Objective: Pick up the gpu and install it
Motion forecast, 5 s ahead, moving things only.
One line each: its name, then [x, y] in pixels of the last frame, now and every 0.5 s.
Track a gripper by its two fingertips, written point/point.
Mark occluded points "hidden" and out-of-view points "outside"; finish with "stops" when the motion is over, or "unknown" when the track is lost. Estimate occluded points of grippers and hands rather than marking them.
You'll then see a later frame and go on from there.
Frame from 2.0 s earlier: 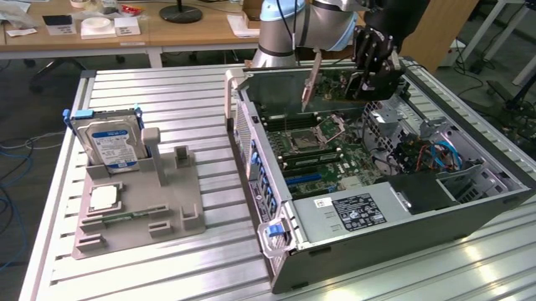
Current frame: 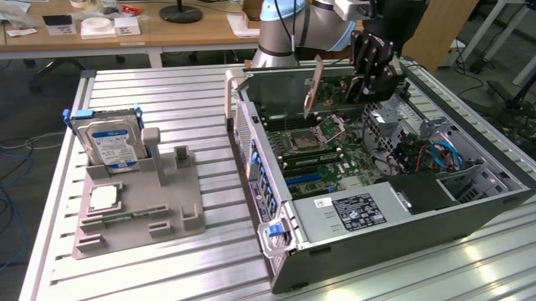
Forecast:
graphics card: [352, 89] [351, 94] [350, 94] [348, 97] [346, 101] [344, 105] [341, 108] [339, 112] [337, 116] [334, 120] [331, 125]
gripper: [355, 95]/[360, 101] [353, 99]/[358, 105] [353, 99]/[357, 106] [352, 100]/[356, 107] [348, 104]/[353, 111] [343, 108]/[347, 115] [341, 113]/[345, 119] [343, 116]/[347, 123] [340, 119]/[344, 126] [338, 123]/[342, 130] [332, 127]/[336, 134]

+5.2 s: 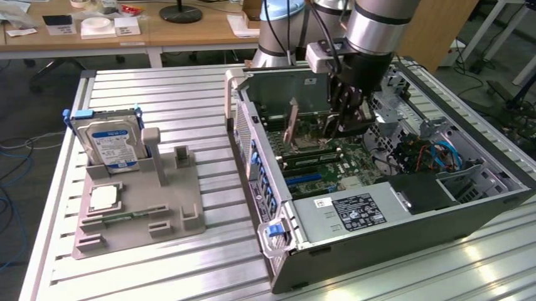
graphics card: [329, 126] [328, 132] [323, 138] [320, 142] [317, 146] [316, 149] [315, 152] [314, 154] [313, 155] [311, 158] [310, 159]
gripper: [333, 129]/[336, 136] [334, 135]/[338, 142] [328, 139]/[332, 147] [326, 143]/[330, 150] [323, 147]/[326, 155] [320, 151]/[324, 158] [319, 154]/[323, 161] [319, 155]/[322, 162] [318, 156]/[321, 163] [316, 159]/[320, 166] [315, 162]/[319, 169]

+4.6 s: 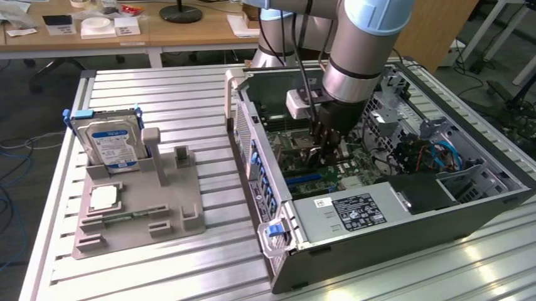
gripper: [316, 159]/[319, 167] [315, 162]/[318, 169] [314, 163]/[317, 170] [313, 163]/[317, 170] [313, 164]/[316, 171] [312, 165]/[315, 173] [311, 167]/[314, 174] stops

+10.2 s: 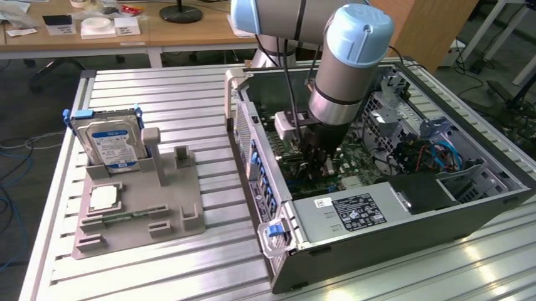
gripper: [305, 174]/[308, 181] [304, 174]/[307, 182] [304, 174]/[307, 182] [304, 171]/[309, 183] [305, 167]/[311, 179] [307, 160]/[313, 173] [310, 153]/[316, 166] [311, 153]/[316, 164] [313, 158]/[314, 159] stops

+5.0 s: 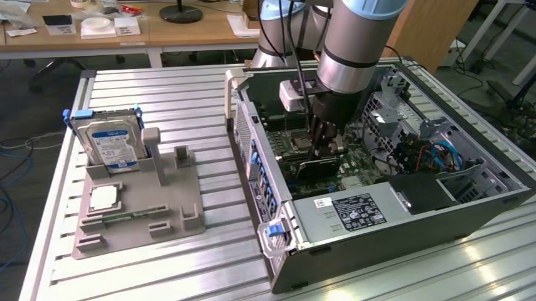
gripper: [313, 158]/[313, 159] [313, 158]/[313, 159] [311, 159]/[311, 159] [309, 159]/[309, 159] [306, 158]/[306, 158] [303, 159]/[303, 159] [299, 159]/[300, 159] [297, 160]/[297, 160] [292, 161]/[292, 161] stops

